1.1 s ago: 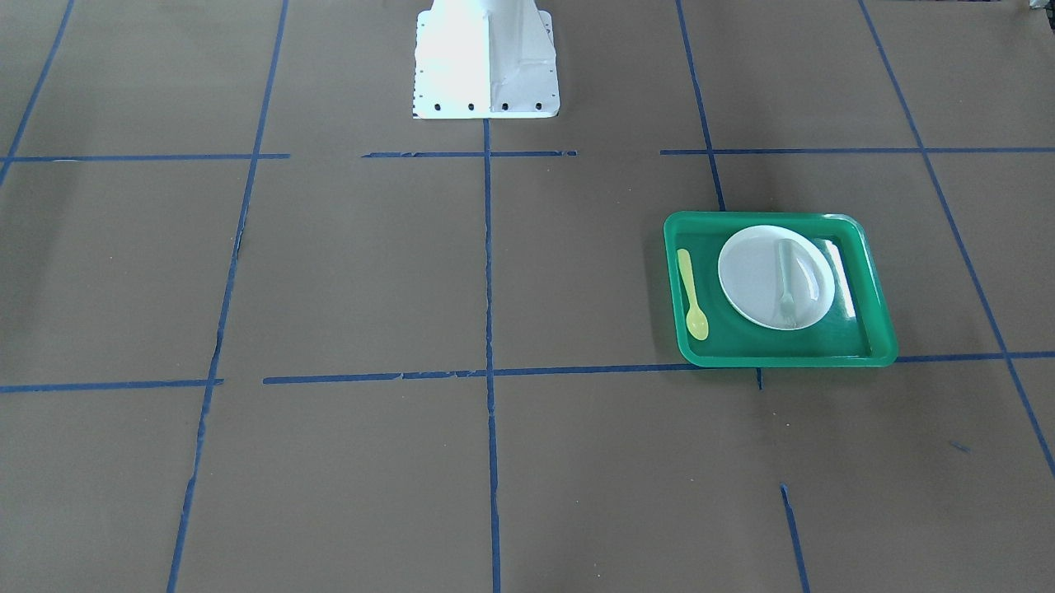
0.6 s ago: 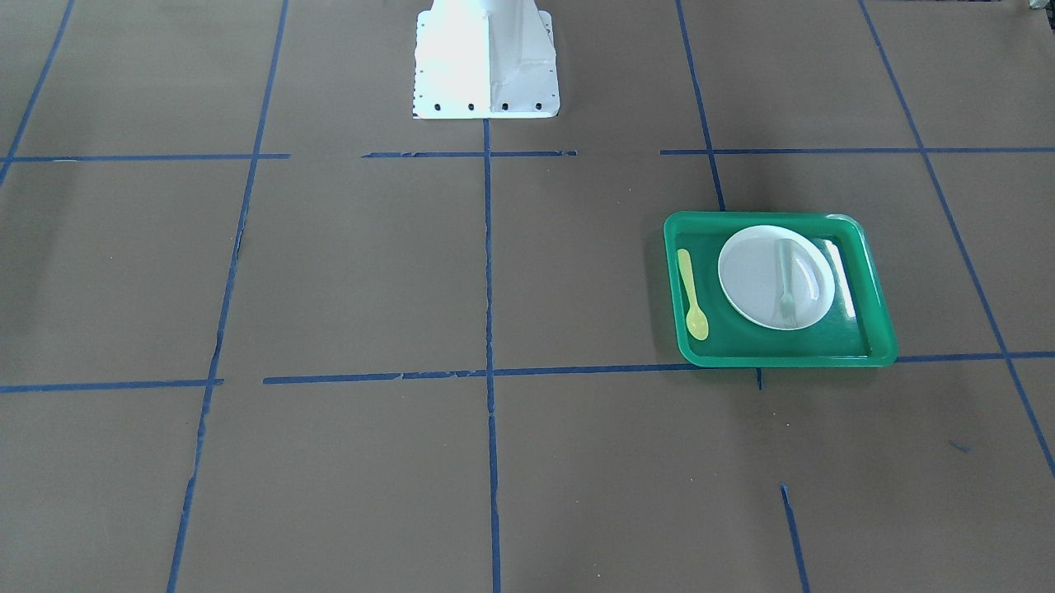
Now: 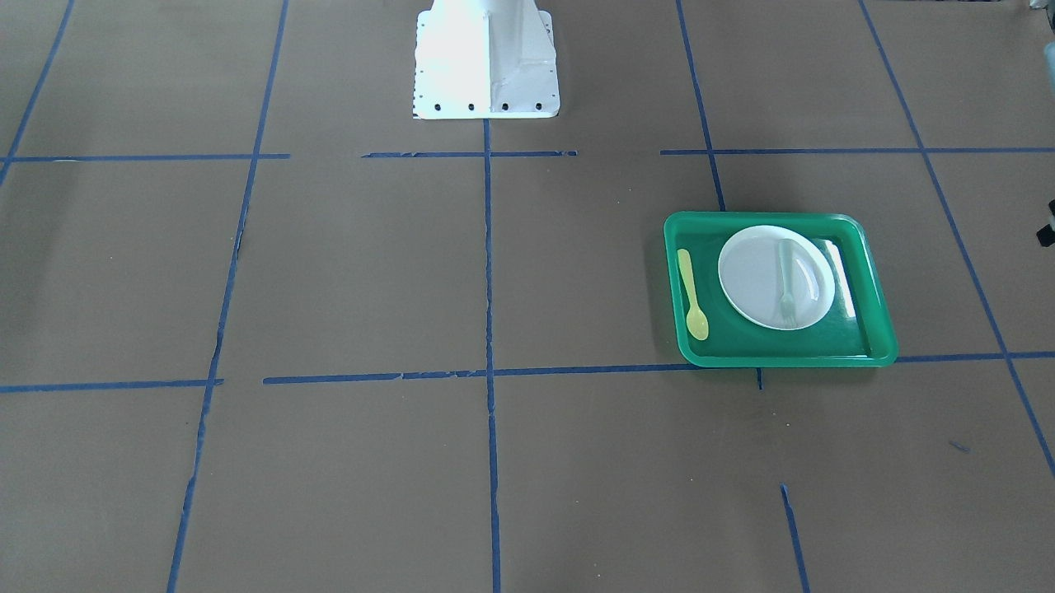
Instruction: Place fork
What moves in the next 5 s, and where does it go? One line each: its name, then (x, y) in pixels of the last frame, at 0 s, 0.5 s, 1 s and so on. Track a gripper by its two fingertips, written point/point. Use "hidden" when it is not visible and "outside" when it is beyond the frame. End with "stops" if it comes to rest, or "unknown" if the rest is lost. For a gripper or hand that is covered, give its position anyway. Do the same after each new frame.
pale green plastic fork: (786, 280) (786, 280) (786, 280) (786, 280) (786, 280) (786, 279) (785, 278) (814, 284) (846, 291) stops
robot's left gripper: outside/(1048, 239) (982, 264)/(920, 256) (871, 271)/(813, 265) (815, 288)/(764, 280) (800, 291)/(765, 285) (793, 291)/(770, 287) (785, 287)/(777, 286) (817, 284)/(809, 282) (853, 295)/(844, 295) (862, 294)/(843, 294) (889, 287)/(835, 283)

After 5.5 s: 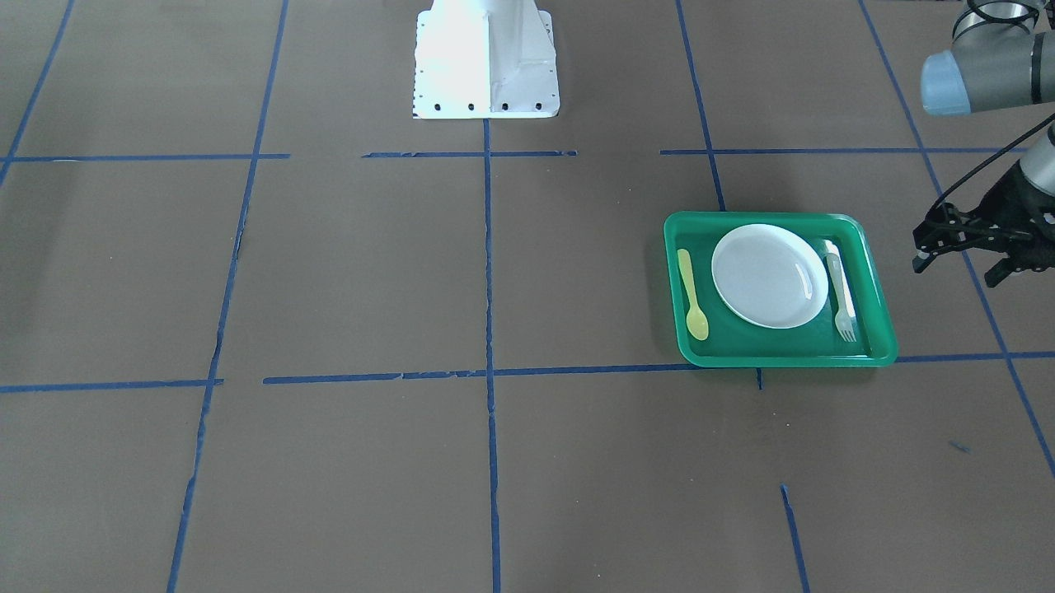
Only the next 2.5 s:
robot's left gripper: (986, 284)/(918, 270) outside outside stops

